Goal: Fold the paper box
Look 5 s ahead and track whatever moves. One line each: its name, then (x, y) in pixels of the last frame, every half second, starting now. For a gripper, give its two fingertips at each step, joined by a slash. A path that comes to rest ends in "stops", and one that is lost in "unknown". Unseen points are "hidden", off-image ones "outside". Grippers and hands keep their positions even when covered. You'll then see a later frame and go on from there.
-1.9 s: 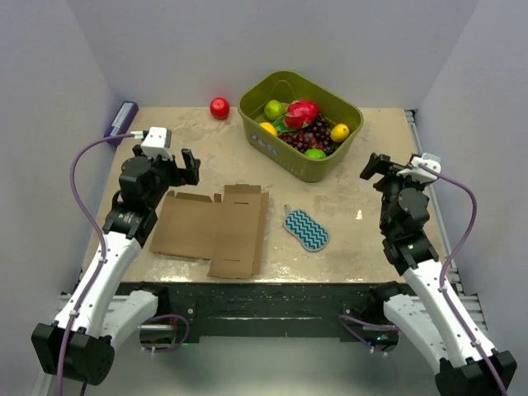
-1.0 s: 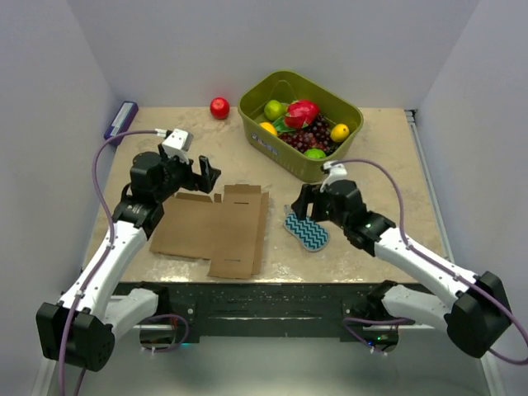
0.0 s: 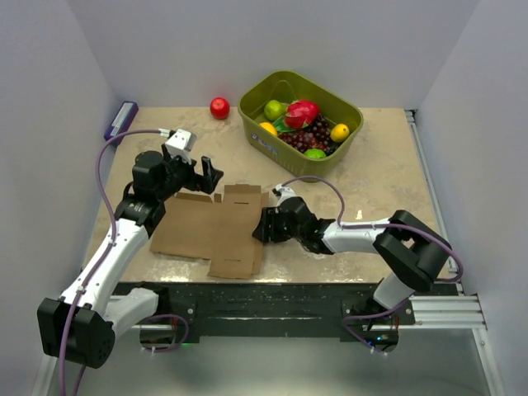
brown cardboard box: (213, 230) (209, 234) (214, 203) (232, 203) (241, 210) (243, 217) (248, 217) (250, 208) (250, 206) stops
robot's left gripper: (197, 162)/(222, 171) (199, 162)/(224, 173) (196, 149)/(220, 166) (198, 135)/(220, 160) (209, 147)/(227, 172) (222, 159)/(229, 170) (227, 168)/(227, 168) (217, 166)/(217, 166) stops
robot's right gripper: (253, 234)/(265, 232) (253, 227)/(254, 227) (255, 192)/(255, 192) (269, 186)/(269, 186) (275, 192)/(275, 192) (274, 197)/(274, 197) (276, 191)/(276, 191) (282, 176)/(307, 164) (300, 187)/(325, 179) (299, 191)/(318, 186) (300, 188)/(300, 188)

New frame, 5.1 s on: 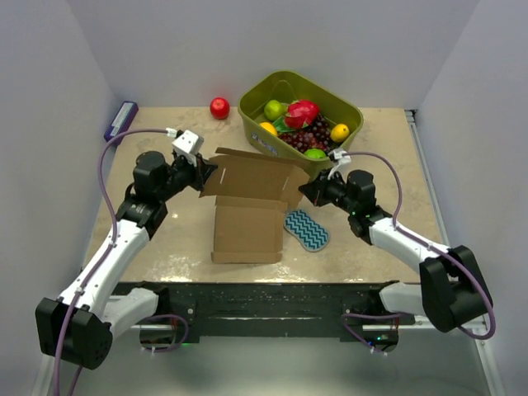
brown cardboard box: (252, 204) (252, 204) (256, 210) (259, 213) (261, 213) (262, 213) (263, 213) (266, 214) stops
robot's left gripper: (217, 164)/(217, 164) (220, 164)/(220, 164) (224, 170)/(224, 170) (228, 173)/(228, 173) (228, 174)/(228, 174) (228, 174)/(228, 174) (229, 174)/(229, 174) (235, 176)/(235, 176) (238, 177)/(238, 177) (238, 175)/(238, 175) (232, 177)/(232, 177)
robot's right gripper: (299, 187)/(300, 187) (292, 188)/(292, 187) (289, 188)/(305, 186) (256, 204)/(270, 199) (220, 212)/(230, 208) (224, 212)/(230, 211) (231, 212)/(236, 211) (237, 214)/(245, 213) (241, 209)/(248, 208) (247, 204)/(252, 204) (247, 225)/(252, 224)

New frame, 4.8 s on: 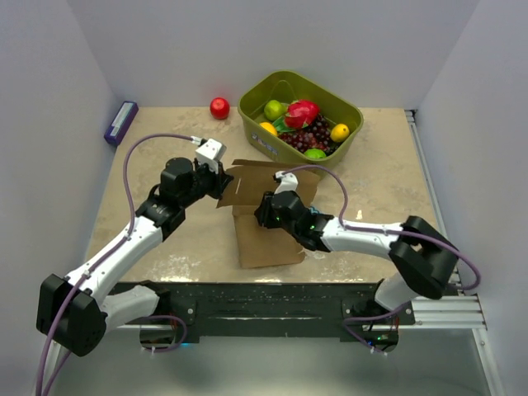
brown cardboard box: (268, 211) (268, 214) (267, 216) (267, 216) (269, 219) (271, 223) (271, 222) (271, 224) stops
teal zigzag sponge: (310, 227) (313, 230) (314, 232) (314, 233) (315, 233) (315, 234) (316, 234) (316, 235) (318, 236) stops
robot's left gripper: (233, 175)/(233, 175) (232, 178)/(232, 178) (231, 178)/(231, 178) (231, 178)/(231, 178) (232, 183)/(232, 183) (232, 187)/(232, 187) (232, 186)/(232, 186) (233, 188)/(233, 188) (236, 189)/(236, 189) stops
robot's right gripper: (255, 212)/(261, 212) (242, 241)/(244, 240) (233, 239)/(235, 238) (223, 237)/(225, 237) (220, 244)/(221, 243) (224, 243)/(225, 243) (229, 242)/(232, 241) (244, 220)/(266, 216) (233, 182)/(255, 189) (236, 164)/(256, 179) (240, 173)/(253, 182)

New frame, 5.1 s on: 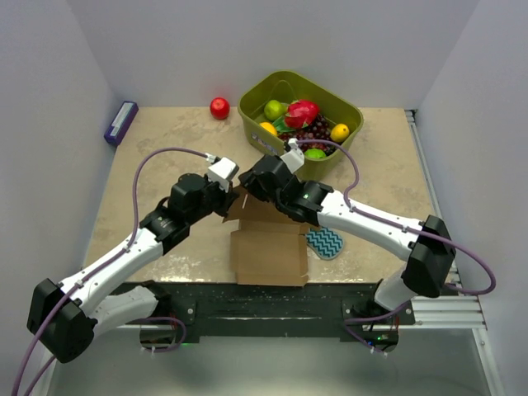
brown cardboard box: (271, 228) (271, 229) (275, 232) (280, 228) (278, 234) (275, 249) (271, 249) (260, 244) (248, 236) (248, 238) (253, 238)
teal zigzag sponge: (320, 239) (320, 240) (325, 245) (327, 232) (327, 245) (320, 272) (318, 274) (310, 272) (303, 268) stops
robot's left gripper: (238, 192)/(238, 192) (237, 192)/(237, 192) (242, 197)/(242, 197) (243, 197)/(243, 197) (246, 198)/(246, 198) (243, 202)/(243, 202) (243, 202)/(243, 202) (237, 196)/(237, 196) (222, 187)/(222, 187) (219, 197)/(219, 197) (226, 194)/(228, 194)
robot's right gripper: (243, 175)/(250, 180) (255, 180)/(257, 181) (261, 178)/(265, 179) (269, 176)/(281, 178) (267, 175)/(295, 168) (271, 202)/(291, 182) (279, 213)/(294, 197) (280, 203)/(282, 201) (262, 189)/(262, 188) (260, 189)/(260, 189) (269, 188)/(270, 187)

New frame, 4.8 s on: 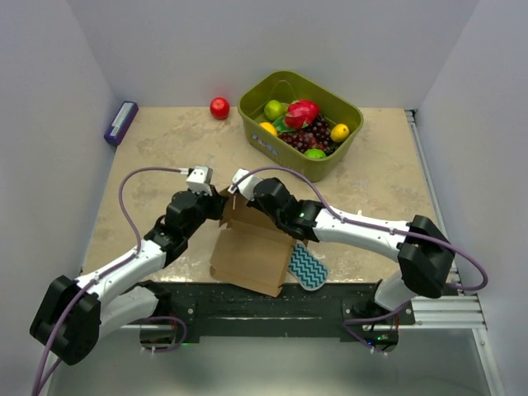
brown cardboard box: (256, 240) (248, 232) (240, 224) (240, 224) (246, 222) (248, 222) stops
teal zigzag sponge: (305, 266) (297, 266) (290, 266) (286, 269) stops
robot's left gripper: (226, 195)/(227, 196) (221, 196)/(231, 198) (208, 182)/(223, 182) (195, 180)/(211, 178) (205, 174)/(226, 173) (218, 165)/(238, 166) (224, 167)/(241, 169) (228, 171)/(240, 172) (230, 173)/(240, 174) (229, 175)/(239, 176) (225, 179)/(235, 180)
robot's right gripper: (267, 189)/(268, 188) (275, 182)/(275, 182) (267, 177)/(268, 177) (258, 187)/(258, 187) (263, 184)/(263, 184) (264, 184)/(264, 183) (265, 186)/(265, 186) (265, 189)/(267, 184) (259, 202)/(272, 182) (236, 220)/(257, 218) (251, 217)/(264, 228)

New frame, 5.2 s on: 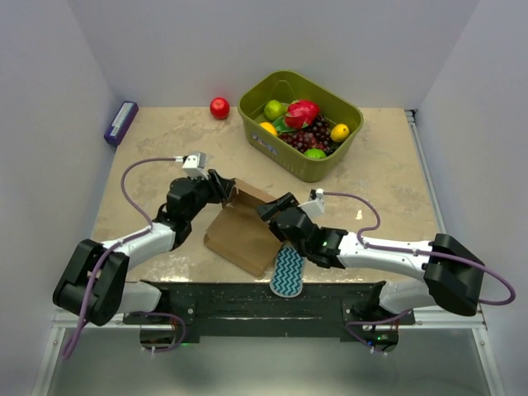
brown cardboard box: (251, 227) (259, 230) (266, 230) (268, 229) (267, 230) (269, 231) (275, 232) stops
teal zigzag sponge: (288, 271) (298, 271) (305, 275) stops
robot's left gripper: (224, 180)/(234, 180) (227, 186)/(236, 186) (230, 188)/(239, 189) (223, 189)/(243, 190) (192, 185)/(216, 181) (204, 207)/(225, 205) (219, 205)/(235, 208) (209, 219)/(229, 220) (215, 233)/(235, 235) (218, 233)/(238, 237) (223, 233)/(242, 236)
robot's right gripper: (257, 206)/(268, 218) (271, 191)/(277, 202) (275, 193)/(276, 195) (273, 191)/(273, 191) (276, 194)/(276, 194) stops

